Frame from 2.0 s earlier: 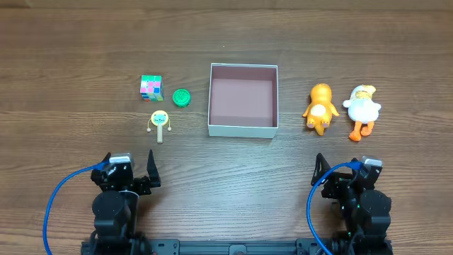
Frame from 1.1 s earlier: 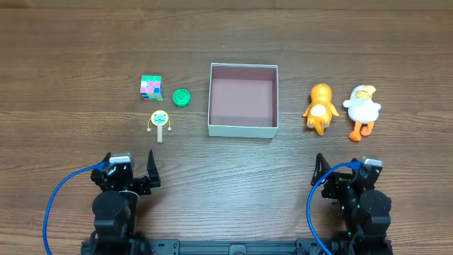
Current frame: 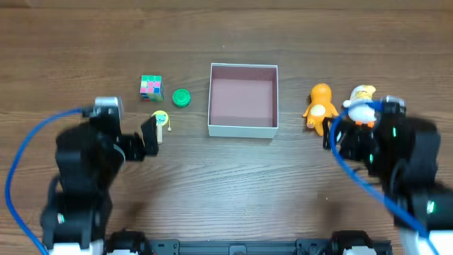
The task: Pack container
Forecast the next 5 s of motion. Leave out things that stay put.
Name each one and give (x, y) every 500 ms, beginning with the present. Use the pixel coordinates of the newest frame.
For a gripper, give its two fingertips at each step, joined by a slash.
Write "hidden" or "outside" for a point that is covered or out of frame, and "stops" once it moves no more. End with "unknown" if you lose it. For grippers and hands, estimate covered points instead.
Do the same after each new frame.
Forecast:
orange dinosaur toy: (321, 108) (321, 108) (322, 109) (271, 87) (227, 91) (222, 102) (223, 102) stops
white plush duck: (362, 111) (362, 111) (362, 111) (362, 111) (362, 111) (362, 111) (362, 111) (361, 114) (273, 62) (252, 96) (257, 97)
robot's left gripper: (112, 119)/(154, 119) (127, 97)/(164, 94) (127, 104)/(164, 101) stops
robot's right gripper: (326, 124)/(364, 131) (317, 103)/(352, 110) (321, 114)/(330, 116) (278, 69)/(279, 69) (228, 105)/(229, 105) (273, 56)/(309, 63) (358, 91)/(391, 107) (361, 118)/(362, 119) (278, 79)/(280, 78) (248, 102)/(266, 101) (265, 66)/(303, 65)

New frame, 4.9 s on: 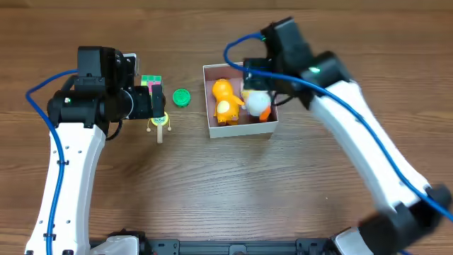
multicolored puzzle cube: (151, 88) (151, 88) (151, 88) (151, 88) hidden hidden (238, 79) stops
round green toy: (181, 98) (181, 98) (181, 98) (181, 98) hidden hidden hidden (181, 98) (180, 98) (176, 98) (174, 86)
robot's left gripper: (127, 104)/(164, 101) (131, 101)/(167, 98) (132, 80)/(165, 74) (140, 96)/(165, 91) (144, 94)/(159, 92) (219, 71)/(237, 76) (216, 81)/(248, 83) (142, 75)/(179, 69) (167, 95)/(191, 92) (166, 98)/(188, 97) (166, 101)/(180, 101)
robot's right gripper: (250, 75)/(284, 73) (361, 76)/(399, 95) (376, 85)/(410, 109) (375, 86)/(409, 111) (375, 87)/(409, 112) (373, 92)/(408, 116) (372, 96)/(407, 119) stops

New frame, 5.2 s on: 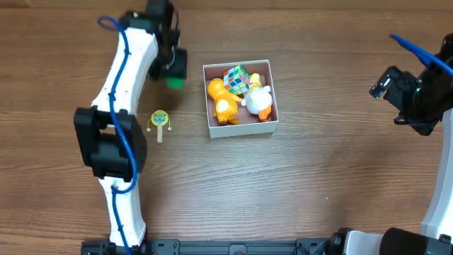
round green toy: (174, 79) (230, 99) (241, 103) (241, 103) (241, 103) (241, 103) (241, 103) (239, 105) stops
yellow wooden rattle drum: (159, 124) hidden hidden hidden (159, 125) (159, 120) (159, 117) hidden (222, 100) (222, 100) hidden
robot's left gripper: (169, 80)/(184, 80) (236, 94)/(253, 98) (177, 79)/(207, 83) (150, 124)/(173, 124) (157, 144)/(172, 142) (159, 139)/(162, 139) (186, 85)/(189, 86) (220, 113)/(227, 113) (157, 86)/(195, 81) (120, 90)/(154, 86) (218, 108)/(233, 112)

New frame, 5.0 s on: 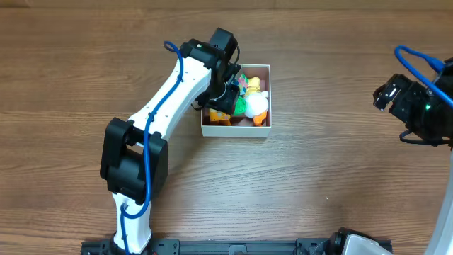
robot's left gripper: (219, 108)/(233, 112) (212, 108)/(225, 112) (221, 109)/(229, 113) (230, 123)/(236, 127) (230, 98)/(242, 105) (224, 106)/(233, 111) (217, 85)/(237, 94) (86, 83)/(144, 86) (64, 96)/(126, 96) stops
robot's right gripper: (375, 100)/(413, 122) (375, 100)/(413, 122) (375, 101)/(413, 123) (376, 101)/(413, 123) (375, 102)/(413, 124) (375, 103)/(413, 125) (375, 104)/(413, 126) (368, 101)/(405, 121) (367, 121)/(409, 132) (361, 120)/(412, 112) (302, 176)/(336, 159)

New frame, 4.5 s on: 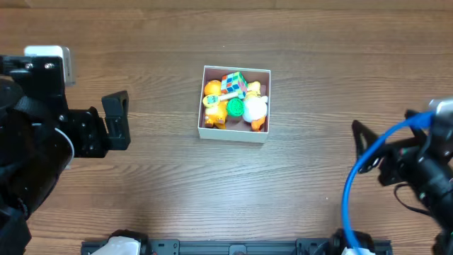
robot's left gripper: (64, 96)/(126, 96) (63, 96)/(126, 96) (63, 96)/(126, 96) (61, 95)/(123, 94) (81, 135)/(126, 126) (109, 160)/(145, 153) stops
robot's right gripper: (354, 128)/(406, 116) (302, 176)/(336, 159) (297, 171)/(330, 155) stops

